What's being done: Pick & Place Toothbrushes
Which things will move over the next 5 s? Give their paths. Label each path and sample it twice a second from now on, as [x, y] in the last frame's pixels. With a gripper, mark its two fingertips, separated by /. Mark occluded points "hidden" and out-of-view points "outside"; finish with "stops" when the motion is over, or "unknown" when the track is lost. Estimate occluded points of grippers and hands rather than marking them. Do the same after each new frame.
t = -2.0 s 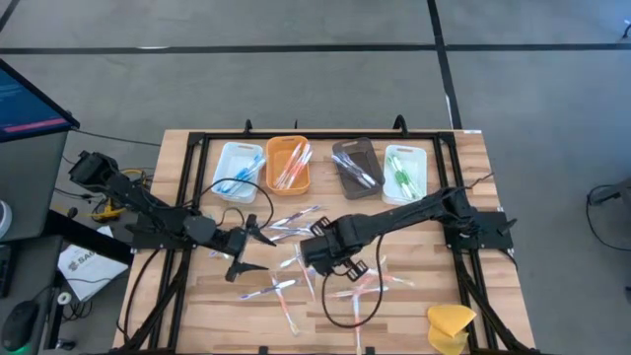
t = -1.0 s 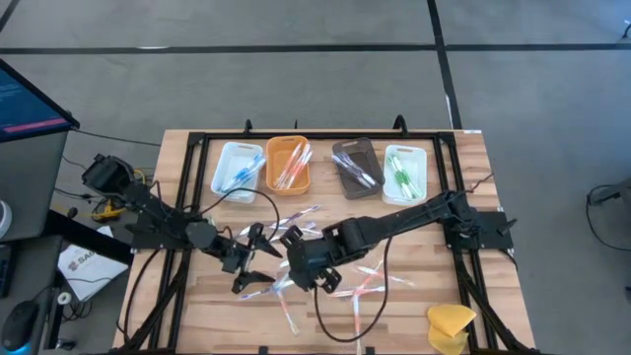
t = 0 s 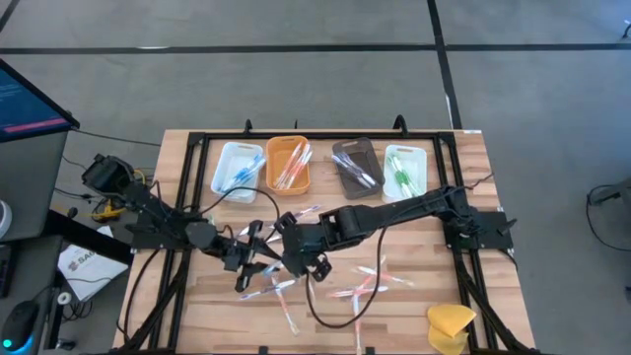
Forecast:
blue toothbrush: [276, 265] [276, 262] [268, 246] [258, 210] [248, 174] [243, 157] [244, 164] [247, 169] stops
robot's left gripper: [283, 260]/[281, 269] [284, 260]/[283, 261] [280, 246]/[280, 248] [261, 202]/[261, 204] [251, 161]/[252, 162] [247, 156]/[248, 156] [247, 162]/[248, 163] [248, 165]/[250, 168] [244, 161]/[250, 167] [238, 147]/[247, 157] [244, 189]/[244, 202]
robot's right gripper: [285, 253]/[284, 252] [287, 254]/[285, 250] [337, 245]/[337, 240] [363, 255]/[363, 250] [376, 249]/[377, 244] [375, 247]/[377, 242] [373, 246]/[374, 241] [371, 244]/[372, 239] stops

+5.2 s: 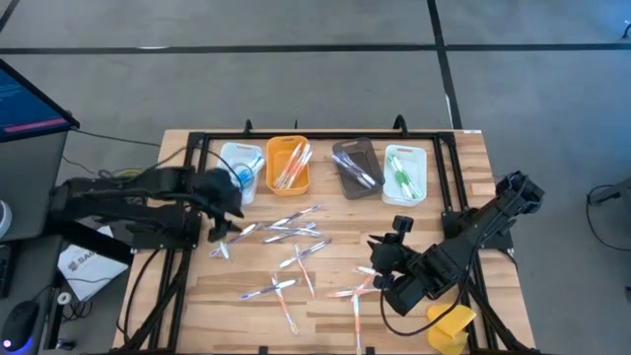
purple toothbrush: [235, 240] [235, 240] [235, 240] [235, 240] [236, 243] [238, 244] [241, 244] [258, 249] [275, 255] [286, 258] [290, 257]
robot's left gripper: [243, 217]/[241, 230] [240, 228]/[243, 239] [238, 228]/[243, 238] [237, 231]/[244, 238] [236, 238]/[240, 241] [238, 240]/[239, 241] [245, 236]/[246, 236] [275, 235]/[275, 236] [287, 259]/[286, 260] [290, 255]/[290, 256] [290, 255]/[290, 256]
robot's right gripper: [368, 240]/[370, 235] [366, 243]/[367, 238] [363, 248]/[364, 244] [363, 248]/[364, 244] [363, 249]/[363, 244] [345, 255]/[346, 251] [335, 245]/[337, 240] [298, 247]/[300, 243] [297, 275]/[299, 269] [296, 273]/[297, 268] [293, 268]/[296, 256]

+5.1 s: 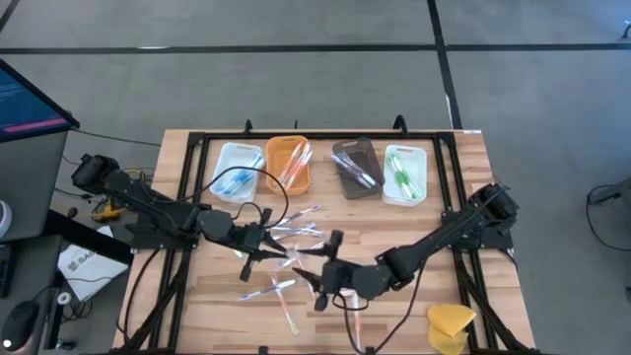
purple toothbrush: [291, 256] [291, 254] [290, 251] [301, 250] [319, 248] [347, 229] [361, 188] [359, 169] stops
robot's left gripper: [290, 255]/[290, 256] [291, 253]/[291, 254] [292, 251]/[291, 252] [293, 248]/[291, 253] [295, 241]/[291, 254] [294, 233]/[292, 247] [288, 229]/[286, 243] [274, 228]/[274, 240] [268, 234]/[267, 246] stops
robot's right gripper: [292, 268]/[296, 252] [285, 263]/[290, 241] [283, 258]/[286, 244] [284, 255]/[285, 253] [306, 252]/[307, 251] [344, 229]/[345, 227] [361, 174]/[361, 173] [350, 140]/[351, 140] [348, 147]/[349, 146] [347, 151]/[348, 150] [343, 159]/[346, 156]

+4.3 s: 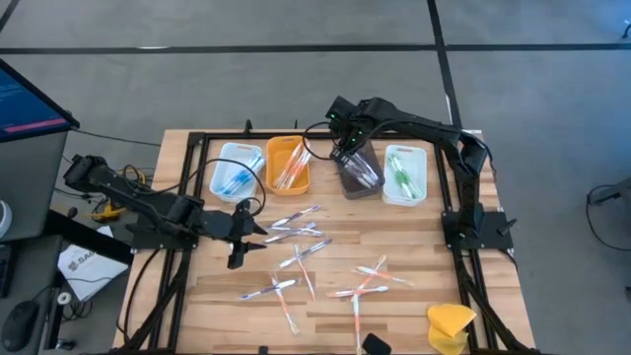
robot's right gripper: [346, 148]/[346, 147] [346, 157]/[347, 156] [343, 160]/[350, 152] [341, 156]/[350, 143] [349, 191]/[355, 176] [310, 231]/[309, 214] [301, 226]/[302, 210] [312, 238]/[313, 223] [314, 240]/[316, 225] [316, 236]/[317, 230] [316, 234]/[316, 233]

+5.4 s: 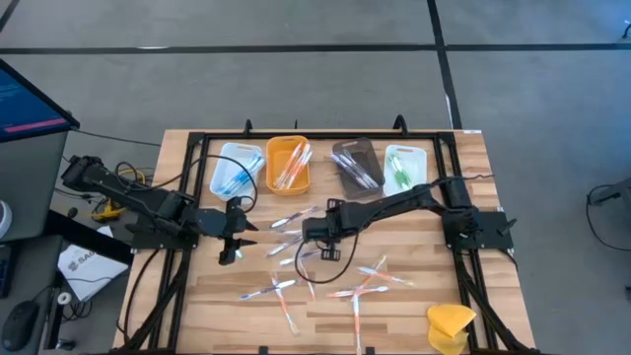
purple toothbrush: [306, 233] [325, 212] [355, 178] [379, 154] [369, 148] [360, 146] [354, 161] [355, 165] stops
robot's right gripper: [327, 230]/[327, 229] [350, 215]/[351, 214] [381, 190]/[381, 189] [408, 175]/[409, 174] [389, 163]/[389, 162] [375, 161]/[376, 160] [367, 175]/[367, 175] [363, 180]/[368, 176] [358, 182]/[367, 171] [369, 235]/[376, 222] [379, 278]/[384, 264]

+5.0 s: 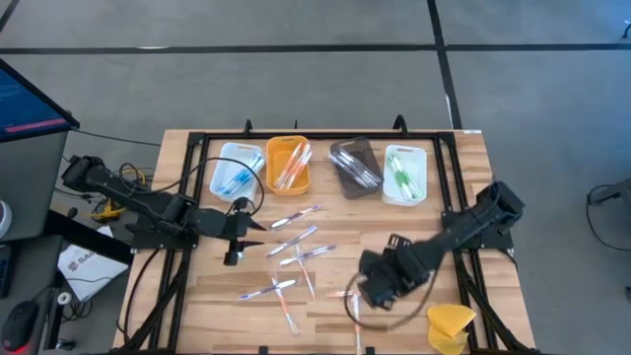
orange toothbrush: [358, 292] [359, 292] [359, 292] [360, 292] [356, 292] [357, 294] [361, 289] [353, 268] [327, 244] [311, 250] [298, 241]
robot's left gripper: [265, 231]/[263, 243] [270, 230]/[268, 242] [270, 233]/[267, 245] [270, 235]/[267, 247] [270, 235]/[267, 247] [273, 233]/[270, 246] [274, 232]/[271, 245] [275, 233]/[272, 245] [287, 236]/[284, 250] [294, 237]/[291, 251] [293, 240]/[289, 255]
robot's right gripper: [379, 278]/[384, 264] [381, 292]/[380, 281] [371, 295]/[370, 287] [371, 294]/[370, 286] [367, 299]/[366, 291] [367, 297]/[366, 295] [380, 286]/[380, 286] [359, 258]/[359, 257] [335, 241]/[335, 240] [318, 242]/[318, 242] [305, 237]/[305, 236]

